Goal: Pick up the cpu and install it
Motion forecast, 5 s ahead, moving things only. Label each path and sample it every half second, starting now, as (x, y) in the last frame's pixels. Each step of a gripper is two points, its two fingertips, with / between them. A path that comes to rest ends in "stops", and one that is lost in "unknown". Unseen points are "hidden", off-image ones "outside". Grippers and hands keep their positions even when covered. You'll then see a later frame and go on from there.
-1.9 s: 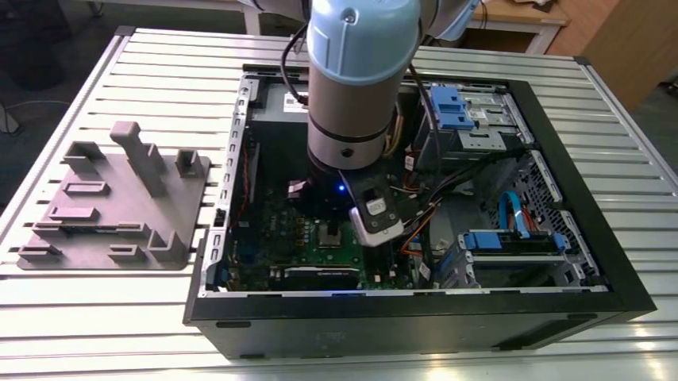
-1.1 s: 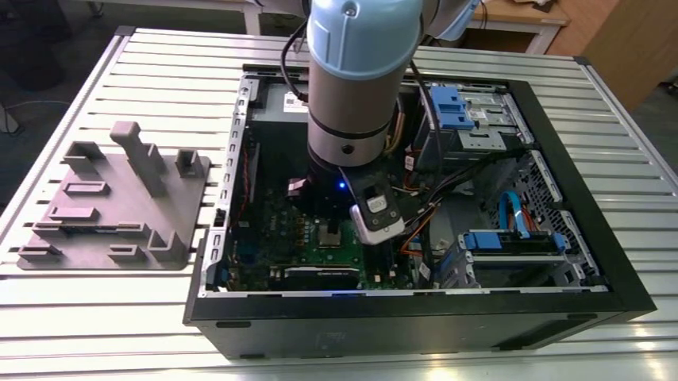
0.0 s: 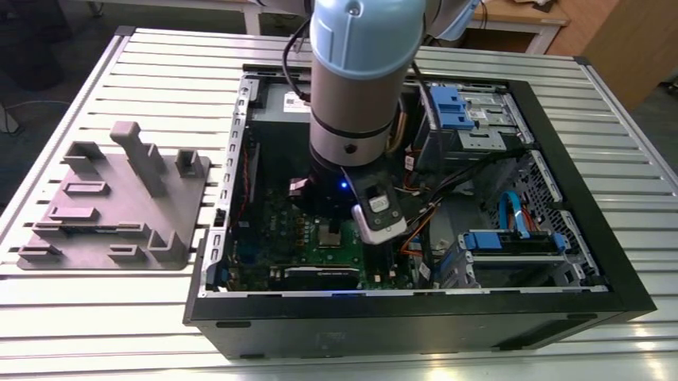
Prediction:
gripper: (339, 232)/(338, 232) (344, 232)/(344, 232) (346, 231)/(346, 231) (349, 231)/(349, 231) (351, 230)/(350, 230) stops

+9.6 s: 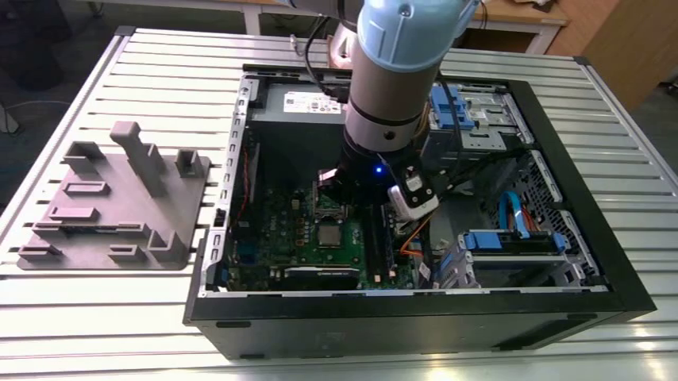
gripper: (360, 217)/(360, 217) (360, 216)/(360, 216) (360, 213)/(360, 213) (360, 211)/(359, 211) (360, 210)/(360, 210) (360, 210)/(360, 210) (360, 208)/(360, 208) (360, 207)/(360, 207) stops

